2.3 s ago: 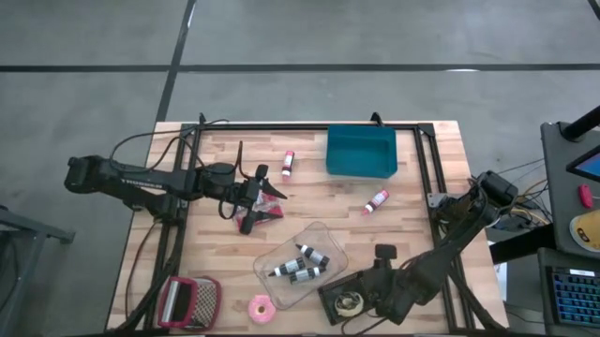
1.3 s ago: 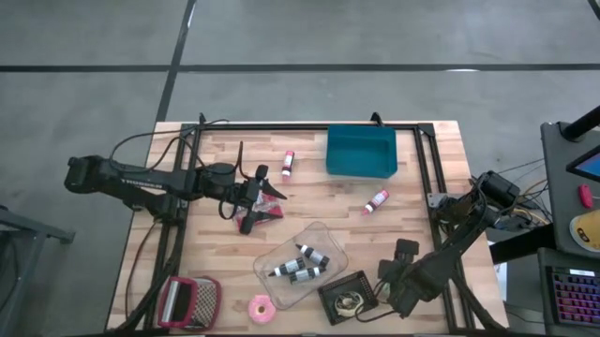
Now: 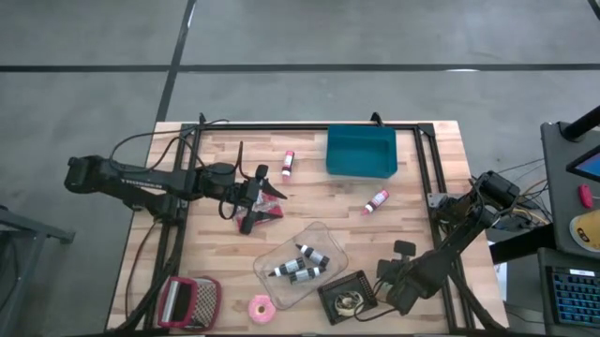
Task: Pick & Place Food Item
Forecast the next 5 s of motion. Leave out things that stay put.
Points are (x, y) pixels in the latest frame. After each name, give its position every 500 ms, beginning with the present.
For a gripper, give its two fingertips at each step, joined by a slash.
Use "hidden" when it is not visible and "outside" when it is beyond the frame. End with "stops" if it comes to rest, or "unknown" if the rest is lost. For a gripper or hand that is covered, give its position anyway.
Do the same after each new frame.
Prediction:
green frosted donut: hidden hidden (367, 273) (357, 273) (357, 281) (357, 291) (355, 296) stops
black bottle with white label: (314, 256) (314, 256) (314, 256) (311, 256) (311, 256) (311, 256) (311, 256) (311, 256) (311, 256) (308, 254) (302, 251)
robot's right gripper: (390, 273)/(390, 272) (390, 268)/(390, 268) (366, 266)/(366, 266) (353, 266)/(353, 266) (355, 272)/(355, 272) (355, 286)/(355, 286) (355, 289)/(355, 289) (355, 292)/(355, 292) (354, 292)/(353, 288) (355, 295)/(351, 283) (343, 275)/(340, 261)

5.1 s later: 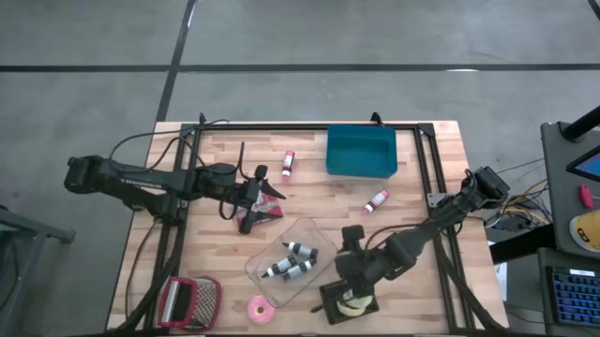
pink bottle with white label: (376, 201) (376, 201) hidden hidden (376, 201) hidden hidden (354, 199) (342, 214) (309, 243) (300, 253)
robot's left gripper: (286, 199)/(281, 217) (271, 210)/(267, 228) stops
robot's right gripper: (341, 268)/(339, 254) (343, 253)/(342, 240) (363, 228)/(362, 216) (374, 211)/(374, 199) (381, 212)/(378, 196) (375, 211)/(372, 199) (372, 211)/(372, 207) (358, 204)/(359, 200) (339, 216)/(338, 212) (316, 244)/(314, 240) (311, 252)/(309, 248)

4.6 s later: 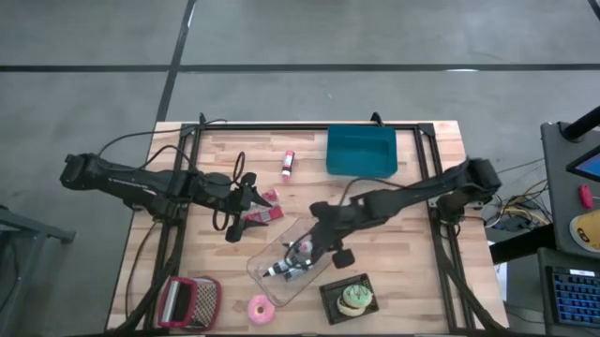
pink bottle with white label: (302, 249) (300, 254) (298, 259) stops
robot's left gripper: (272, 206)/(268, 224) (272, 206)/(268, 224) (272, 206)/(268, 224) (275, 202)/(272, 221) (263, 193)/(261, 212) (253, 188)/(254, 204) (251, 189)/(252, 206) (245, 189)/(245, 206) (241, 187)/(242, 203) (245, 176)/(250, 189) (267, 157)/(276, 167)
robot's right gripper: (314, 247)/(313, 243) (312, 252)/(310, 248) (313, 256)/(306, 243) (302, 259)/(294, 244) (318, 244)/(311, 228) (346, 225)/(342, 208) (362, 220)/(360, 204) (370, 219)/(368, 203) stops

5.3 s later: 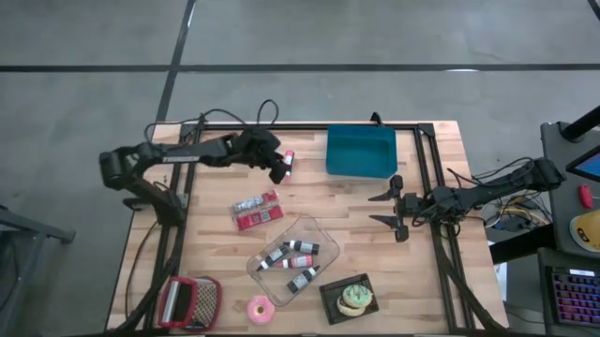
pink bottle with white label: (288, 165) (288, 165) (288, 165) (288, 165) (291, 166) (291, 165) (291, 165) (292, 164) (300, 148) (308, 130) (294, 139)
robot's left gripper: (283, 158)/(291, 167) (282, 156)/(292, 163) (286, 155)/(298, 162) (283, 155)/(295, 161) (285, 162)/(297, 168) (284, 164)/(295, 170) (288, 165)/(293, 168) (290, 165)/(293, 167) (291, 155)/(294, 158) (310, 132)/(312, 136) (293, 141)/(293, 146)

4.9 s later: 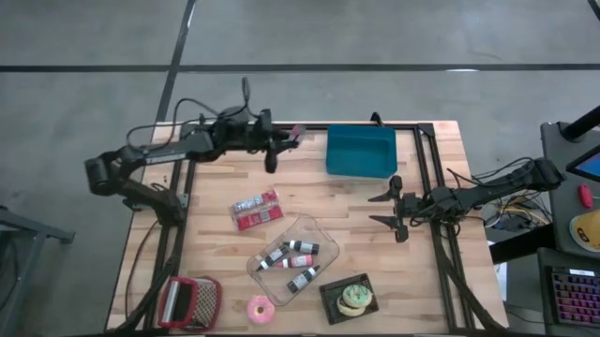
pink bottle with white label: (296, 134) (283, 161) (286, 190) (289, 220) (290, 241) (289, 253) (288, 256) (286, 256) (285, 261) (284, 267) (284, 268)
robot's left gripper: (297, 138)/(298, 142) (285, 164)/(285, 169) (285, 204)/(284, 209) (283, 225)/(282, 230) (287, 242)/(285, 247) (285, 253)/(284, 258) (285, 255)/(283, 260) (285, 255)/(283, 260) (282, 261)/(280, 266) (282, 267)/(280, 272) (283, 268)/(280, 275)

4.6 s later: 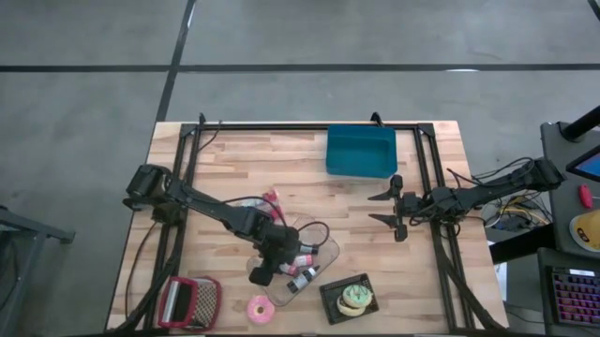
robot's left gripper: (282, 268)/(280, 272) (283, 267)/(279, 275) (288, 262)/(282, 275) (297, 239)/(292, 255) (280, 200)/(282, 216) (256, 187)/(261, 197) (248, 190)/(255, 195) (246, 201)/(254, 205) (248, 204)/(254, 208) stops

